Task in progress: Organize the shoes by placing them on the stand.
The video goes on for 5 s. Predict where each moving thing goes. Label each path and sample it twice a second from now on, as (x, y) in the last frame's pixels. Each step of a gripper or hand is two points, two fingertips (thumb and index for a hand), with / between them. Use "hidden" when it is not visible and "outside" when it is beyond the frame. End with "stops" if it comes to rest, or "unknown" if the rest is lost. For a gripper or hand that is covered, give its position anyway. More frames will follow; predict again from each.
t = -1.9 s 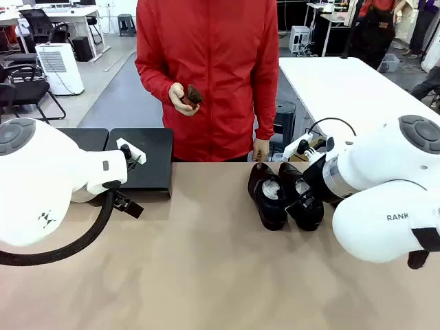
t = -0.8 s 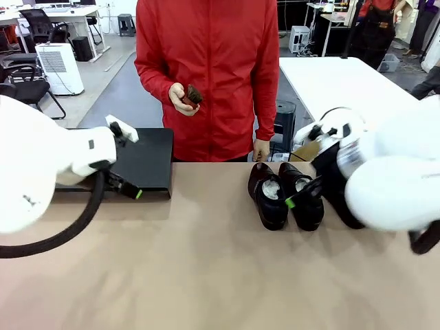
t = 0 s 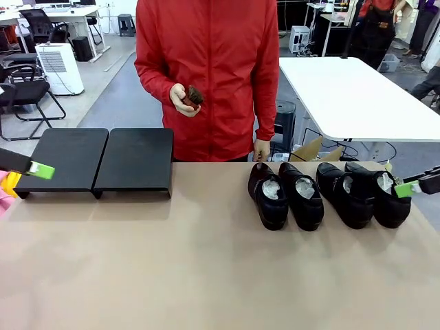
black leather shoe: (346, 195) (346, 195) (345, 195) (338, 163) (279, 112) (237, 90) (228, 84) (223, 82) (229, 82) (231, 83) (234, 82)
wooden shoe brush: (193, 98) (191, 97) (188, 97) (187, 97) (186, 95) (180, 94) (178, 85) (206, 69) (216, 69) (221, 69) (223, 69)
hand on the left: (184, 96)/(201, 107) (181, 96)/(198, 106) (178, 96)/(195, 106) (177, 95)/(194, 105) (177, 93)/(193, 104) (172, 92)/(188, 103) (171, 80)/(184, 94) (208, 52)/(201, 69) (222, 57)/(213, 69) (228, 58)/(217, 69) (229, 56)/(218, 67)
hand on the right: (255, 159)/(261, 163) (300, 173)/(322, 171) (326, 184)/(360, 177) (319, 156)/(346, 148) (269, 120)/(291, 110) (231, 106)/(254, 96) (223, 102)/(247, 88) (224, 99)/(247, 82) (229, 100)/(251, 83) stops
robot's left gripper: (49, 174)/(31, 170) (43, 172)/(27, 170) stops
robot's right gripper: (407, 185)/(399, 190) (408, 186)/(401, 189) (412, 190)/(406, 192) (411, 191)/(405, 193) (412, 191)/(406, 194) (404, 172)/(387, 180) (395, 169)/(371, 178) (389, 170)/(366, 178) (324, 163)/(294, 169) (308, 177)/(279, 182) (300, 179)/(282, 180)

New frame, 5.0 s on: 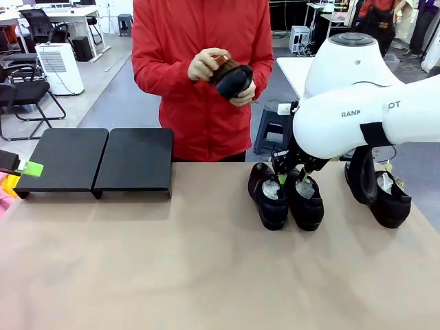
black leather shoe: (267, 196) (267, 196) (267, 196) (267, 196) (267, 196) (267, 196) (265, 190) (256, 186) (260, 193) (229, 202) (190, 230)
black leather shoe: (234, 82) (235, 78) (236, 71) (242, 84) (244, 90) (243, 92) (242, 93) (245, 90) (241, 67) (254, 69) (266, 66)
wooden shoe brush: (223, 69) (217, 72) (219, 65) (215, 75) (218, 79) (225, 77) (225, 85) (216, 85) (221, 63) (235, 64) (235, 65)
hand on the left: (229, 56)/(218, 67) (217, 60)/(209, 76) (223, 54)/(217, 69) (217, 63)/(218, 75) (219, 65)/(225, 76) (227, 65)/(237, 72) (227, 70)/(236, 81) (217, 72)/(223, 84) (219, 51)/(218, 68) (241, 53)/(231, 67) (241, 56)/(232, 69)
hand on the right: (232, 100)/(253, 84) (230, 96)/(253, 84) (235, 91)/(258, 82) (248, 79)/(252, 83) (252, 74)/(250, 85) (250, 74)/(250, 87) (249, 74)/(250, 88) (250, 72)/(252, 85) (239, 88)/(258, 71) (252, 51)/(249, 88) (267, 46)/(268, 85)
robot's right gripper: (300, 179)/(282, 180) (294, 186)/(276, 186) (289, 191)/(271, 191) (288, 196)/(271, 195) (285, 200)/(270, 199) (282, 200)/(281, 200) (279, 196)/(278, 196) (272, 189)/(271, 189) (275, 196)/(274, 196) (243, 210)/(242, 210) (204, 239)/(202, 238)

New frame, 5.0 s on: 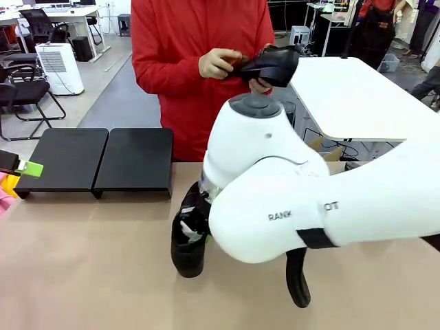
black leather shoe: (190, 230) (183, 240) (178, 245) stops
black leather shoe: (266, 66) (270, 65) (272, 60) (274, 54) (271, 60) (268, 69) (269, 71) (270, 72) (275, 65) (272, 60) (273, 59)
wooden shoe brush: (235, 65) (236, 64) (234, 64) (232, 66) (235, 68) (236, 73) (243, 68) (246, 63) (246, 65) (253, 58) (255, 56)
hand on the left: (241, 56)/(232, 69) (241, 55)/(233, 70) (236, 54)/(233, 67) (231, 55)/(235, 64) (238, 55)/(238, 64) (246, 57)/(239, 66) (253, 53)/(246, 64) (255, 47)/(248, 60) (252, 54)/(246, 66) (258, 50)/(252, 65) (260, 50)/(256, 65)
hand on the right: (267, 46)/(268, 85) (268, 47)/(278, 85) (269, 45)/(283, 82) (270, 42)/(283, 76) (271, 45)/(286, 73) (269, 54)/(294, 71) (270, 57)/(292, 81) (272, 55)/(287, 90) (269, 53)/(284, 87) (261, 49)/(273, 82) (262, 48)/(271, 81)
robot's left gripper: (40, 173)/(23, 171) (40, 173)/(23, 171) (40, 173)/(23, 171) (40, 173)/(23, 171) (40, 173)/(23, 171) (41, 173)/(24, 171) (110, 180)/(86, 181) (142, 206)/(112, 207) (185, 227)/(148, 223) (220, 241)/(181, 239) (230, 245)/(191, 244)
robot's right gripper: (204, 239)/(202, 238) (191, 253)/(189, 252) (204, 250)/(185, 247) (212, 244)/(176, 234) (214, 249)/(178, 240) (217, 247)/(180, 237) (282, 242)/(243, 227) (314, 255)/(274, 238) (345, 250)/(304, 228) (351, 249)/(311, 227) (351, 250)/(310, 227)

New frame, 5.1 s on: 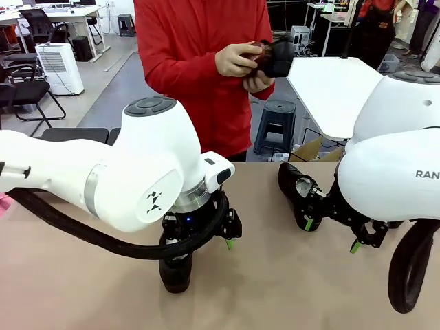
black leather shoe: (178, 245) (178, 245) (178, 245) (178, 245) (178, 245) (162, 239) (85, 195) (27, 149) (24, 152) (29, 146) (37, 135)
black leather shoe: (273, 58) (270, 66) (267, 78) (269, 78) (270, 75) (266, 71) (275, 83) (268, 92) (277, 106) (308, 142) (336, 190)
wooden shoe brush: (256, 56) (244, 69) (249, 68) (247, 74) (239, 75) (236, 69) (219, 75) (186, 94) (187, 102) (193, 104) (204, 106)
hand on the left: (261, 49)/(256, 65) (246, 57)/(240, 71) (261, 54)/(255, 60) (258, 60)/(252, 69) (244, 63)/(240, 74) (236, 58)/(241, 66) (217, 65)/(222, 75) (187, 83)/(185, 97) (188, 92)/(187, 106) (194, 94)/(193, 108) (205, 96)/(202, 111)
hand on the right: (263, 48)/(271, 80) (265, 52)/(280, 87) (268, 60)/(291, 78) (278, 57)/(295, 78) (265, 61)/(289, 84) (256, 57)/(263, 90) (265, 68)/(266, 96) (264, 74)/(259, 103) (274, 89)/(271, 111) (304, 122)/(308, 130) (329, 170)/(349, 164)
robot's left gripper: (231, 245)/(192, 244) (226, 246)/(189, 246) (221, 249)/(186, 248) (209, 251)/(190, 250) (194, 249)/(192, 249) (191, 248)/(190, 248) (103, 199)/(101, 199) (31, 154)/(30, 154) (36, 157)/(34, 157) (37, 156)/(35, 156) (43, 141)/(42, 141)

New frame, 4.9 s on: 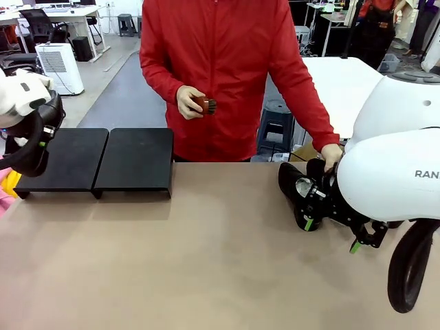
black leather shoe: (36, 134) (41, 138) (45, 143) (48, 149) stops
black leather shoe: (334, 188) (342, 195) stops
black leather shoe: (379, 195) (379, 195) (379, 195) (379, 195) (379, 195) (379, 195) (356, 165) (327, 129) (288, 95) (221, 79) (222, 79)
wooden shoe brush: (203, 106) (206, 108) (207, 110) (199, 109) (194, 109) (201, 108) (207, 107) (213, 107) (209, 107) (176, 111) (186, 92)
hand on the left: (204, 96)/(201, 110) (208, 97)/(205, 113) (207, 99)/(205, 116) (199, 100)/(200, 116) (195, 99)/(194, 115) (202, 98)/(199, 114) (209, 98)/(206, 113) (214, 97)/(213, 112) (210, 98)/(210, 113) (176, 100)/(173, 117) (187, 81)/(184, 97)
hand on the right: (327, 170)/(347, 164) (332, 166)/(352, 163) (319, 150)/(332, 148) (259, 150)/(265, 152) (282, 151)/(288, 147) (344, 165)/(362, 164) (338, 143)/(353, 152) (313, 111)/(322, 132) (280, 89)/(285, 110) (227, 100)/(239, 83) (225, 100)/(240, 82)
robot's left gripper: (42, 142)/(41, 142) (48, 145)/(46, 145) (52, 150)/(51, 149) (56, 150)/(46, 148) (60, 147)/(34, 141) (62, 147)/(29, 140) (62, 147)/(30, 141) (53, 124)/(17, 114) (64, 128)/(28, 115) (90, 148)/(61, 128) (91, 149)/(63, 128)

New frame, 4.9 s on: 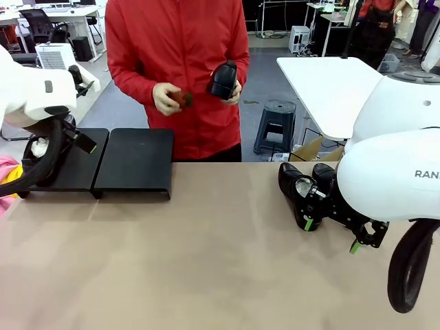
black leather shoe: (302, 197) (302, 197) (302, 197) (302, 197) (302, 197) (302, 197) (302, 197) (300, 196) (300, 196) (292, 200) (271, 211)
black leather shoe: (223, 80) (221, 78) (224, 80) (226, 82) (227, 83) (228, 85) (230, 88) (229, 93) (228, 97) (231, 93) (237, 80)
wooden shoe brush: (180, 99) (212, 62) (213, 66) (214, 70) (218, 69) (215, 67) (208, 67) (211, 77) (216, 86) (219, 86) (220, 79)
hand on the left: (180, 89)/(178, 106) (216, 49)/(208, 62) (218, 55)/(208, 67) (220, 60)/(209, 73) (224, 58)/(214, 71) (218, 57)/(216, 65) (205, 59)/(213, 60) (210, 66)/(219, 72) (217, 72)/(226, 84) (220, 73)/(227, 85) (221, 69)/(223, 84)
hand on the right: (224, 100)/(239, 85) (226, 96)/(243, 74) (227, 98)/(245, 77) (228, 99)/(247, 79) (228, 100)/(246, 79) (233, 92)/(244, 80) (243, 78)/(242, 83) (242, 76)/(239, 85) (239, 76)/(236, 86) (239, 73)/(236, 88) (239, 60)/(238, 88)
robot's left gripper: (91, 149)/(62, 128) (119, 174)/(92, 154) (126, 191)/(97, 175) (121, 191)/(91, 177) stops
robot's right gripper: (350, 250)/(310, 228) (350, 250)/(310, 228) (351, 245)/(310, 225) (335, 194)/(298, 188) (304, 190)/(272, 186) (302, 188)/(271, 187) (299, 197)/(268, 197) (292, 204)/(274, 204) (289, 204)/(285, 204) (291, 198)/(290, 198) (288, 184)/(286, 184)

